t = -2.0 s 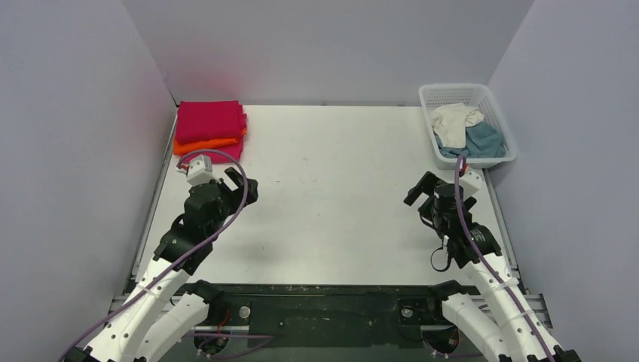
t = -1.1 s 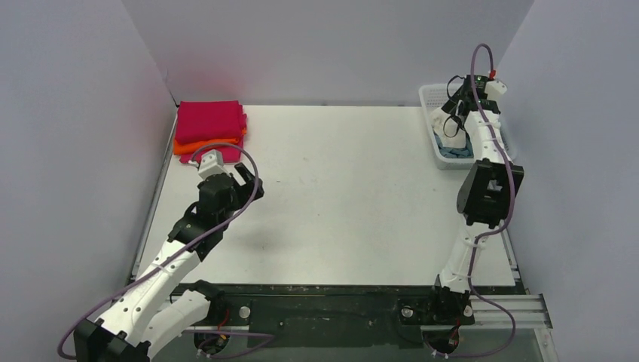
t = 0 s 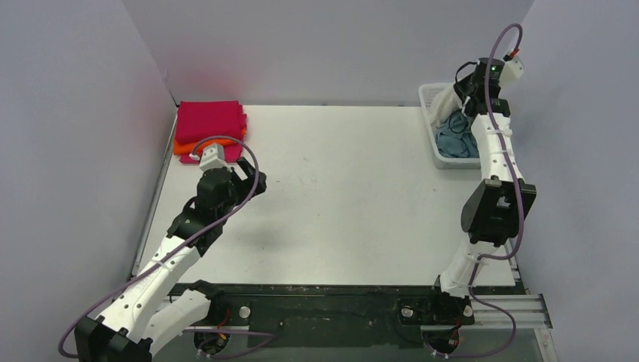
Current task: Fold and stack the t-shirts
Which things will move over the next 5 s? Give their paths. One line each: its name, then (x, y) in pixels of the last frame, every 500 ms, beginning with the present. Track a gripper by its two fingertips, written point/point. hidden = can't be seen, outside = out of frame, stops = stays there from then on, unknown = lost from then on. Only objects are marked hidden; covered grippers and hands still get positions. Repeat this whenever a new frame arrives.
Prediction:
white t-shirt: (449, 108) (443, 80) (368, 92) (301, 147) (336, 192) (344, 202) (344, 202) (344, 202) (344, 202) (339, 200) (312, 183)
robot's left gripper: (239, 184)/(264, 173) (237, 187)/(260, 176) (230, 191)/(253, 180) (218, 202)/(241, 188) (227, 206)/(250, 191) (244, 196)/(261, 180) (264, 185)/(283, 176) (275, 189)/(275, 189) (273, 189)/(273, 189) (271, 188)/(271, 188) (248, 152)/(248, 152)
robot's right gripper: (461, 83)/(461, 83) (445, 24)/(445, 24) (363, 19)/(363, 19) (350, 64)/(350, 65) (419, 168)/(445, 182) (320, 207)/(347, 203) (289, 214)/(311, 211) (299, 212)/(317, 210) (308, 215)/(315, 215) (331, 209)/(331, 209) (391, 167)/(391, 167)

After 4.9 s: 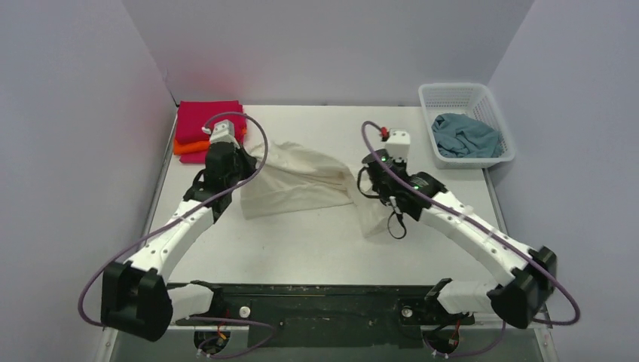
white t-shirt: (312, 187) (317, 158) (318, 189) (337, 200) (348, 200) (349, 198) (349, 197) (349, 188) stops
robot's left gripper: (253, 158)/(253, 158) (192, 117)/(192, 117) (154, 141)/(154, 141) (221, 135)/(221, 135) (240, 142)/(260, 132) (227, 178)/(249, 166) (223, 218)/(240, 201) (229, 215)/(242, 202) (234, 226)/(247, 215) (248, 211)/(248, 211) (246, 219)/(246, 219)
robot's right gripper: (383, 176)/(383, 176) (442, 122)/(442, 122) (500, 105)/(500, 105) (439, 76)/(439, 76) (391, 94)/(416, 99) (395, 138)/(423, 148) (387, 230)/(413, 240) (386, 186)/(409, 197) (395, 175)/(419, 189) (414, 211)/(441, 227) (415, 252)/(435, 267)

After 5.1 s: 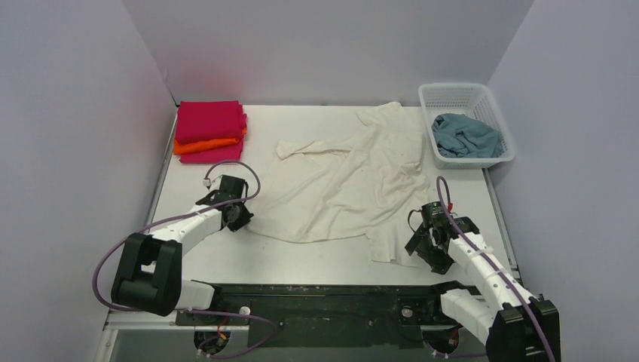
white t-shirt: (348, 188) (348, 188) (348, 184) (343, 148) (339, 168) (327, 216) (325, 208) (330, 211) (332, 207) (332, 200) (332, 200)
robot's left gripper: (246, 222)/(246, 222) (246, 221)/(246, 221) (246, 199)/(246, 199) (204, 105)/(204, 105) (123, 80)/(123, 80) (92, 114)/(92, 114) (198, 116)/(198, 116) (233, 137)/(233, 137) (244, 121)/(244, 121) (237, 118)/(255, 106) (262, 144)/(284, 136)
robot's right gripper: (411, 255)/(428, 267) (407, 256)/(416, 262) (415, 222)/(415, 222) (479, 120)/(479, 120) (559, 85)/(559, 85) (596, 87)/(596, 87) (476, 83)/(476, 83) (421, 110)/(421, 110) (399, 111)/(399, 111) (380, 97)/(401, 107) (375, 122)/(394, 135)

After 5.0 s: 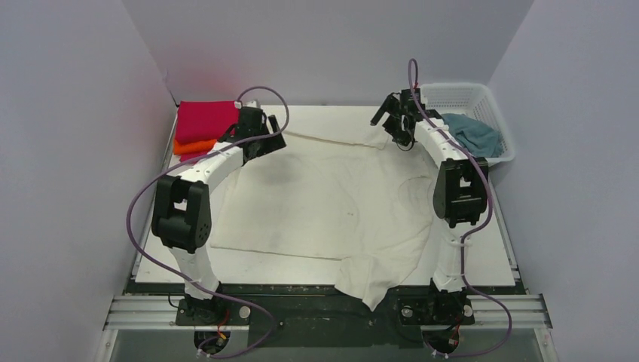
white t-shirt: (332, 200) (332, 200) (331, 199) (330, 195) (330, 195) (330, 195) (331, 194) (331, 185) stops
robot's left gripper: (263, 150)/(285, 142) (263, 183)/(285, 175) (262, 185)/(284, 177) (260, 186)/(283, 178) (257, 186)/(280, 177) (253, 200)/(276, 191) (249, 198)/(271, 188) (248, 189)/(269, 178) (203, 212)/(222, 190) (214, 241)/(223, 229) (221, 232)/(221, 232)
robot's right gripper: (374, 124)/(392, 137) (368, 135)/(385, 149) (365, 127)/(379, 141) (348, 82)/(359, 99) (360, 100)/(379, 113) (379, 174)/(402, 185) (388, 170)/(410, 181) (385, 148)/(405, 158) (384, 159)/(411, 168) (373, 235)/(401, 238) (374, 249)/(400, 251)

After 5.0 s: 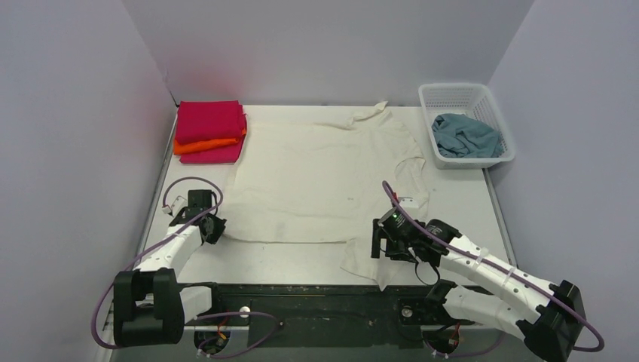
robot's left gripper: (221, 232)/(221, 232) (220, 232)/(220, 232) (216, 237)/(216, 237) (214, 245)/(214, 245) (217, 215)/(217, 215) (220, 200)/(220, 200) (220, 194)/(220, 194) (212, 194)/(224, 174) (225, 187)/(242, 167) (237, 206)/(256, 190) (231, 209)/(251, 193)
robot's right gripper: (373, 251)/(399, 252) (371, 275)/(386, 274) (378, 282)/(378, 282) (379, 280)/(379, 280) (383, 225)/(383, 225) (383, 198)/(383, 198) (381, 181)/(381, 181) (373, 164)/(381, 165) (370, 182)/(394, 188) (351, 184)/(373, 191) (330, 146)/(350, 157)

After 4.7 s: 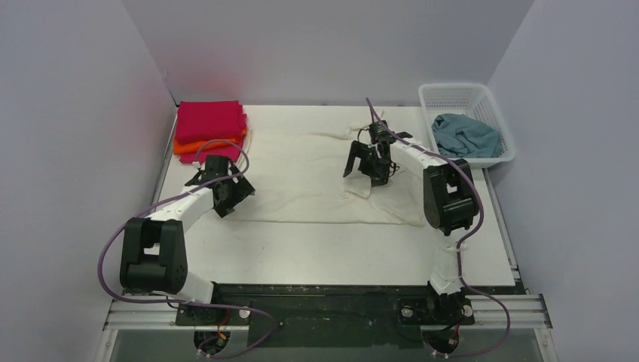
white t-shirt: (326, 174) (326, 174) (326, 174) (331, 206) stops
robot's left gripper: (233, 209)/(252, 193) (231, 208)/(251, 191) (243, 200)/(262, 185) (237, 244)/(258, 227) (225, 217)/(246, 198) (223, 163)/(241, 149) (235, 158)/(248, 151) (241, 155)/(241, 155) stops
robot's right gripper: (345, 176)/(366, 184) (337, 138)/(357, 150) (370, 200)/(392, 211) (385, 236)/(409, 248) (388, 200)/(415, 211) (375, 128)/(398, 135) (370, 137)/(390, 142) (372, 145)/(384, 149) (379, 149)/(379, 149) stops

